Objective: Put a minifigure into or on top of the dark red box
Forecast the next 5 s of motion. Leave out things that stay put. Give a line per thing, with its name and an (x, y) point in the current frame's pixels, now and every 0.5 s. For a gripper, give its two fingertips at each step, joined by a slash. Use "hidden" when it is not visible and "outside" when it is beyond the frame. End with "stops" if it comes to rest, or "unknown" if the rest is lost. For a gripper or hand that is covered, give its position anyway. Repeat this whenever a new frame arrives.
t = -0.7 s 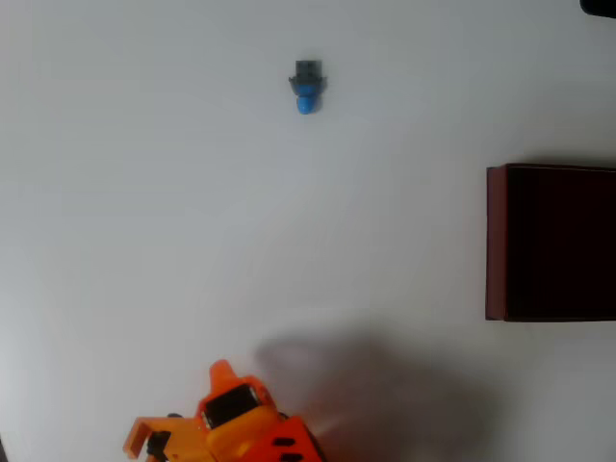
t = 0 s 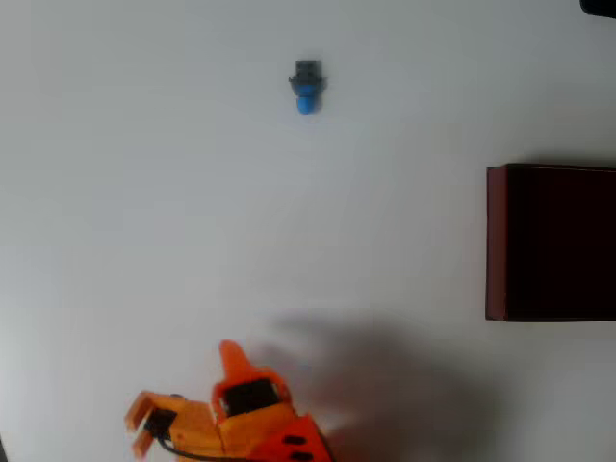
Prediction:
gripper: (232, 359)/(230, 349) (261, 320)/(283, 312) (249, 249)/(285, 244) (285, 179)/(324, 174) (284, 141)/(323, 136) (301, 127)/(338, 121) (293, 113)/(331, 110) (276, 97)/(311, 90) (289, 97)/(298, 96) (380, 87)/(388, 82) (558, 195)/(567, 190)

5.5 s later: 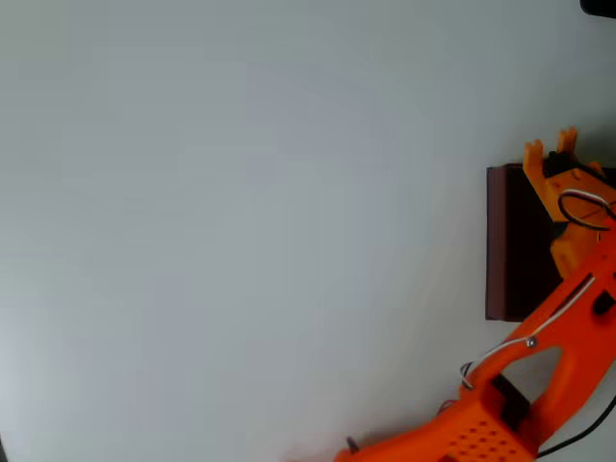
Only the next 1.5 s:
gripper: (563, 249)/(575, 243) (556, 263)/(564, 258) (324, 279)/(324, 279) (226, 352)/(226, 352)

